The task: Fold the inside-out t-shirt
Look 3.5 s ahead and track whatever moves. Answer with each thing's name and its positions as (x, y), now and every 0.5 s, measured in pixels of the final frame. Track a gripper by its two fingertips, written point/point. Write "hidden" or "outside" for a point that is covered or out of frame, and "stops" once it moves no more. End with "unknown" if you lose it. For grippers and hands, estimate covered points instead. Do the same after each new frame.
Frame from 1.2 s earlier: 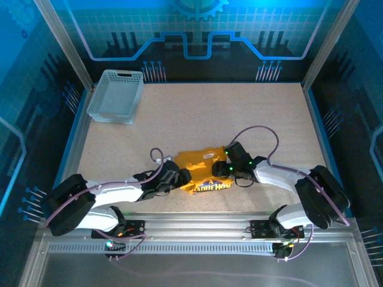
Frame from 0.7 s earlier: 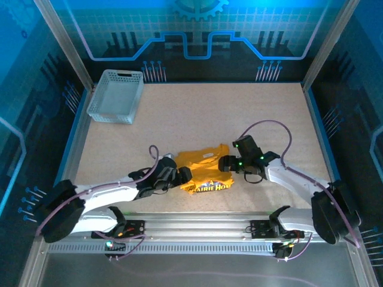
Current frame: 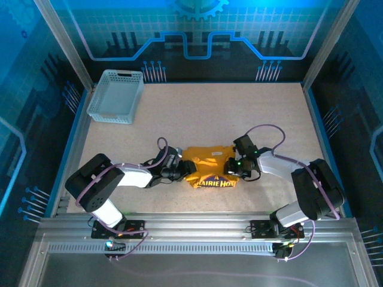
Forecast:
yellow printed t-shirt: (210, 166) (212, 155) (246, 122) (264, 108) stops
robot's left gripper: (191, 172)/(196, 169) (171, 163)/(186, 155) (151, 155)/(167, 147) (140, 160)/(158, 153) (118, 138)/(141, 132) (119, 142)/(139, 139) (127, 137)/(147, 138) (122, 134)/(143, 133)
robot's right gripper: (226, 172)/(232, 173) (231, 158)/(232, 158) (265, 125)/(266, 126) (278, 105)/(289, 108) (272, 106)/(291, 110) (251, 147)/(271, 146) (245, 138)/(265, 134) (246, 136)/(266, 133)

